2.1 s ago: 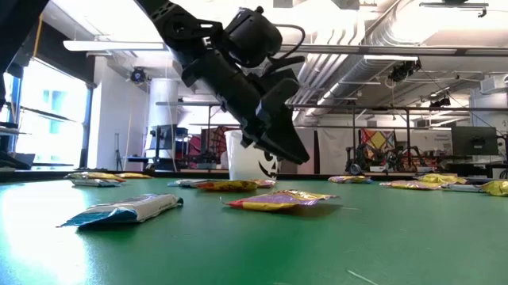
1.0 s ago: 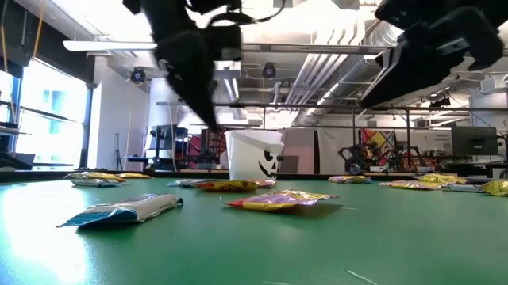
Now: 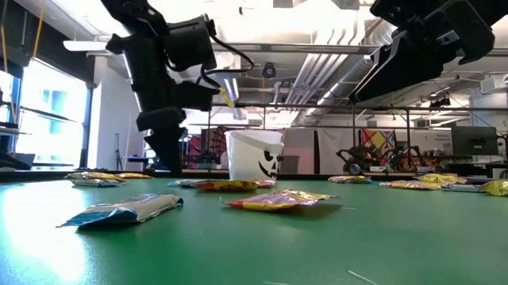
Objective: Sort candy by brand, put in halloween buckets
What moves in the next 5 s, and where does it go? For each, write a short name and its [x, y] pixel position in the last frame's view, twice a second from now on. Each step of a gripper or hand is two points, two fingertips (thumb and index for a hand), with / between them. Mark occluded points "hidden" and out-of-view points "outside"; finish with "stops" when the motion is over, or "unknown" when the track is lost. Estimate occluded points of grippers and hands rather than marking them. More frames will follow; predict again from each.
white and blue candy bar: [190, 183] [194, 183] [202, 176] [197, 182] [196, 182] [196, 182] [195, 182] [193, 182] stops
robot's left gripper: [180, 170]/[179, 175] [176, 183]/[174, 188] [175, 187]/[175, 188] [177, 177]/[177, 177] [183, 164]/[182, 167] [181, 172]/[172, 182] [178, 179]/[171, 187] [176, 183]/[176, 183] [184, 168]/[184, 168] [181, 165]/[181, 165] [198, 162]/[198, 162]

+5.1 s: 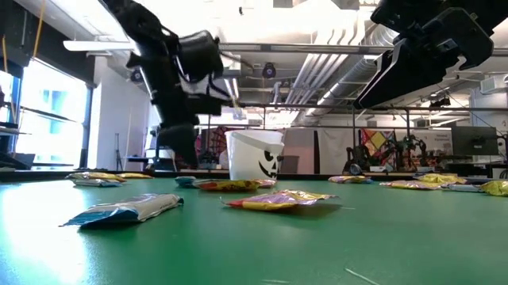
white and blue candy bar: [189, 181] [162, 185] [135, 188] [133, 190] [166, 190] [200, 191] [214, 191] [250, 192] [265, 192] [275, 192] [282, 192]
robot's left gripper: [198, 167]/[198, 167] [185, 185]/[185, 185] [159, 177]/[159, 177] [97, 177]/[97, 177] [139, 190]/[139, 190] [168, 194]/[168, 194] [162, 187]/[162, 187] [204, 197]/[204, 197] [237, 190]/[237, 190] [247, 176]/[247, 176] [247, 190]/[247, 190]
robot's right gripper: [361, 105]/[356, 106] [364, 108]/[359, 109] [364, 108]/[359, 109] [369, 109]/[362, 111] [376, 121]/[374, 122] [376, 120]/[375, 121] [377, 122]/[377, 122] [376, 119]/[375, 119] [365, 160]/[354, 156] [347, 195]/[332, 179] [339, 200]/[318, 176]

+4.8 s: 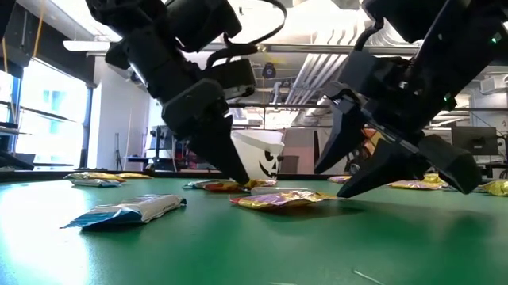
white and blue candy bar: [280, 192] [288, 192] [297, 190] [293, 181] [290, 172] [307, 159] [350, 176] [370, 192] [365, 192] [326, 194] [314, 195]
robot's left gripper: [246, 183]/[246, 183] [249, 207]/[249, 207] [244, 216]/[244, 216] [244, 216]/[244, 216] [244, 216]/[244, 216] [235, 189]/[236, 192] [233, 153]/[233, 156] [259, 154]/[260, 153] [270, 151]/[270, 151] [271, 159]/[271, 159] [270, 190]/[270, 190]
robot's right gripper: [340, 198]/[319, 174] [339, 200]/[317, 176] [330, 195]/[309, 170] [307, 178]/[295, 159] [304, 167]/[301, 163] [305, 155]/[305, 155] [363, 93]/[363, 93] [413, 141]/[405, 138] [410, 199]/[410, 199] [389, 160]/[385, 159] [370, 200]/[344, 182]

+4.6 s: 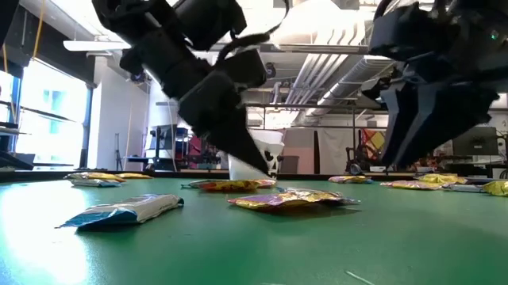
white and blue candy bar: [317, 195] [313, 195] [308, 194] [306, 184] [304, 174] [303, 168] [303, 166] [310, 140] [390, 61] hidden hidden
robot's left gripper: [268, 169]/[268, 169] [269, 189]/[269, 190] [280, 182]/[280, 182] [277, 200]/[277, 200] [277, 201]/[277, 201] [279, 200]/[279, 200] [282, 198]/[282, 198] [275, 162]/[277, 162] [268, 151]/[270, 151] stops
robot's right gripper: [396, 165]/[386, 163] [363, 203]/[338, 182] [344, 197]/[323, 176] [339, 194]/[319, 171] [319, 175]/[302, 150] [312, 166]/[305, 156] [310, 164]/[309, 161] [312, 139]/[311, 137] [391, 49]/[390, 49] outside outside

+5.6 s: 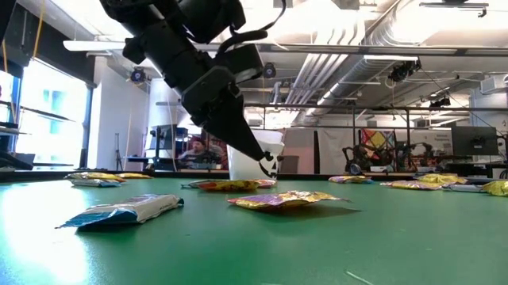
robot's left gripper: [261, 157]/[262, 157] [254, 162]/[254, 163] [257, 165]/[257, 165] [256, 166]/[256, 166] [255, 166]/[255, 167] [255, 166]/[255, 167] [253, 168]/[252, 168] [252, 169]/[251, 170] [250, 171]/[249, 171] stops
robot's right gripper: outside outside [482, 95]/[480, 93] [434, 166]/[438, 161] [444, 183]/[446, 175] [441, 190]/[443, 184] [444, 190]/[444, 190] [432, 166]/[432, 166] [450, 168]/[448, 166] [453, 194]/[445, 184] [444, 189]/[444, 189]

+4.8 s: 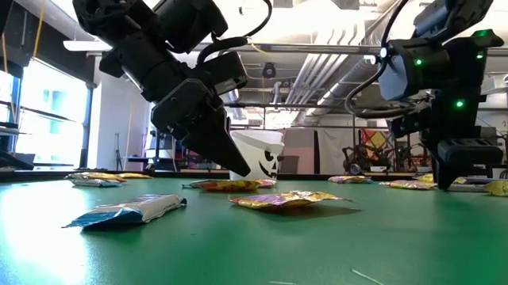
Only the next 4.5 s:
white and blue candy bar: [462, 188] [460, 188] [460, 188] [460, 188] [455, 189] [446, 190] [439, 190] [406, 190] [385, 191] [385, 191]
hand on the right: outside outside outside outside outside outside outside outside [376, 173]/[383, 177] [356, 117]/[354, 122]
robot's left gripper: [248, 172]/[247, 173] [248, 173]/[247, 173] [247, 173]/[246, 174] [245, 175]/[244, 176] [249, 172]/[250, 172] [253, 170]/[254, 169] [254, 170]/[255, 168] [257, 168]/[258, 167] [264, 161]/[265, 160] [284, 138]/[284, 138]
robot's right gripper: [443, 190]/[440, 185] [436, 183]/[436, 183] [419, 159]/[418, 159] [442, 156]/[442, 156] [469, 184]/[469, 184] [424, 169]/[424, 169] [473, 185]/[473, 185] [450, 193]/[450, 193] [425, 169]/[425, 169] [436, 164]/[434, 164]

